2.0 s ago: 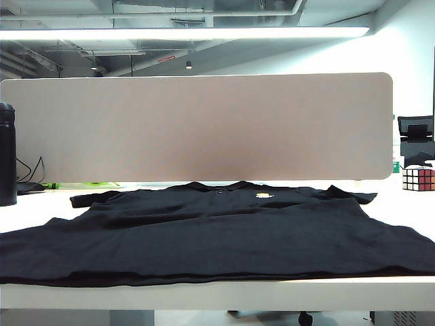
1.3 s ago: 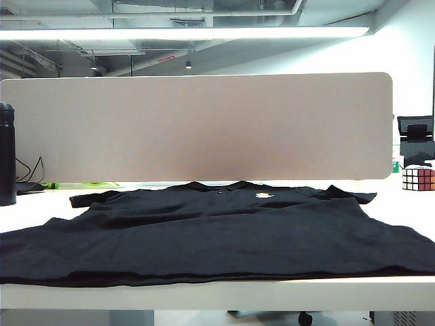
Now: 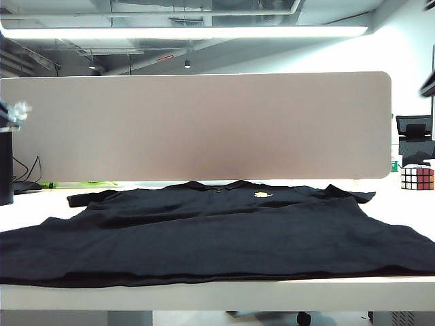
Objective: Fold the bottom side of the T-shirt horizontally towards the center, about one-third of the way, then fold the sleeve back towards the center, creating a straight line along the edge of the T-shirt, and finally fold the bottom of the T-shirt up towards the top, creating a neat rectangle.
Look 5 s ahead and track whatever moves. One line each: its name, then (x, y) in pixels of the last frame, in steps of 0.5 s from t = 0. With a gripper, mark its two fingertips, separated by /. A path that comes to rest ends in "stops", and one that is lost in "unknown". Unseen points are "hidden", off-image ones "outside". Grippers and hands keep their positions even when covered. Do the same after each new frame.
robot's left gripper: (11, 133)/(14, 131) outside outside outside outside/(3, 245) outside outside outside outside outside outside
robot's right gripper: (419, 96)/(420, 97) (391, 177)/(409, 188) outside outside outside outside outside outside (421, 234)/outside outside outside

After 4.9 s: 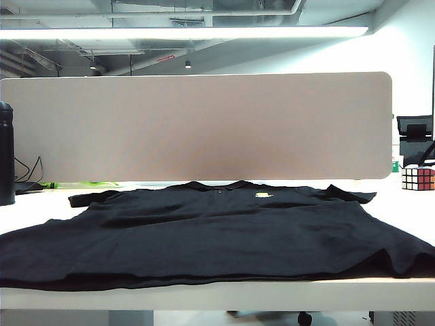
black polo T-shirt: (218, 236) (218, 235) (216, 209) (221, 184) (217, 164) (211, 145) (215, 184) (214, 189) (213, 193) (213, 202) (214, 205)
robot's left gripper: outside outside outside outside outside (5, 80)/(7, 77) (40, 143)/(42, 140) (64, 141)/(66, 139) (73, 159)/(75, 157) (78, 169)/(80, 168) (83, 176)/(85, 174)
robot's right gripper: outside outside outside outside outside (395, 68)/(396, 70) (338, 115)/(339, 116) (346, 143)/(347, 144) (359, 148)/(360, 148) (352, 170)/(353, 171) (342, 169)/(343, 170)

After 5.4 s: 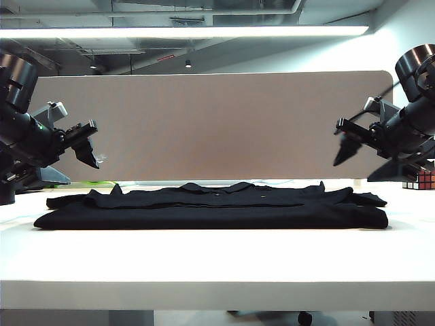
robot's left gripper: (69, 182)/(97, 167) (31, 177)/(58, 159) (40, 182)/(67, 168) (53, 203)/(78, 189) (54, 204)/(79, 190) (59, 204)/(83, 190) (76, 205)/(80, 202) (79, 203)/(81, 202) (115, 168)/(117, 167) (169, 162)/(170, 161) (156, 204)/(158, 204)
robot's right gripper: (337, 164)/(369, 179) (360, 141)/(392, 159) (358, 161)/(386, 177) (354, 176)/(380, 192) (363, 185)/(391, 200) (352, 187)/(376, 203) (362, 200)/(363, 201) (360, 198)/(362, 198) (334, 168)/(335, 168) (269, 165)/(270, 165) (260, 172)/(261, 173)

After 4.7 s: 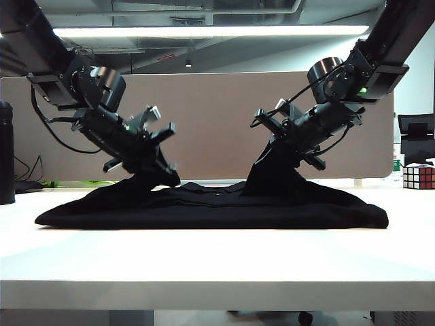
robot's left gripper: (168, 175)/(170, 174) (155, 206)/(157, 206) (129, 188)/(143, 187) (74, 191)/(90, 182) (23, 214)/(44, 200) (21, 228)/(44, 211) (23, 233)/(45, 214) (24, 229)/(46, 211) (25, 232)/(47, 213) (37, 231)/(58, 213) (45, 231)/(63, 215)
robot's right gripper: (259, 164)/(259, 165) (260, 180)/(261, 181) (242, 164)/(269, 185) (284, 133)/(315, 155) (309, 142)/(341, 171) (352, 165)/(388, 203) (367, 194)/(403, 231) (369, 192)/(406, 227) (353, 191)/(384, 227) (345, 190)/(375, 225) (346, 192)/(372, 223)

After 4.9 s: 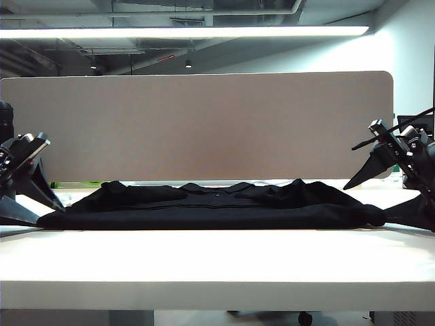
black polo T-shirt: (217, 206) (216, 206) (212, 209) (206, 208) (207, 195) (206, 171) (206, 166) (209, 173) (208, 176) (207, 179) (210, 180)
robot's left gripper: (44, 231)/(62, 216) (57, 230)/(60, 227) (49, 237)/(52, 234) (24, 186)/(27, 183) outside outside/(1, 130) (40, 135)/(42, 133) (83, 119)/(85, 117) (101, 128)/(103, 126) (108, 142)/(110, 141) (121, 147)/(123, 146)
robot's right gripper: (346, 192)/(372, 223) (352, 204)/(356, 210) (345, 204)/(346, 206) (362, 166)/(363, 167) (376, 119)/(377, 121) (395, 100)/(396, 102) (367, 104)/(368, 106) (349, 123)/(350, 124) (335, 134)/(335, 135) (328, 149)/(329, 149) (333, 159)/(333, 159)

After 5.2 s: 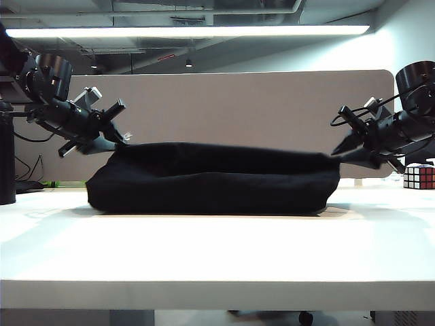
black polo T-shirt: (212, 181) (212, 198) stops
robot's left gripper: (117, 148)/(124, 142) (97, 159)/(114, 146) (79, 85)/(80, 84) (35, 73)/(37, 72) outside outside outside outside outside outside outside
robot's right gripper: (333, 153)/(340, 160) (320, 140)/(342, 164) (335, 84)/(336, 85) (366, 77)/(367, 78) (426, 95)/(427, 96) outside outside outside outside stops

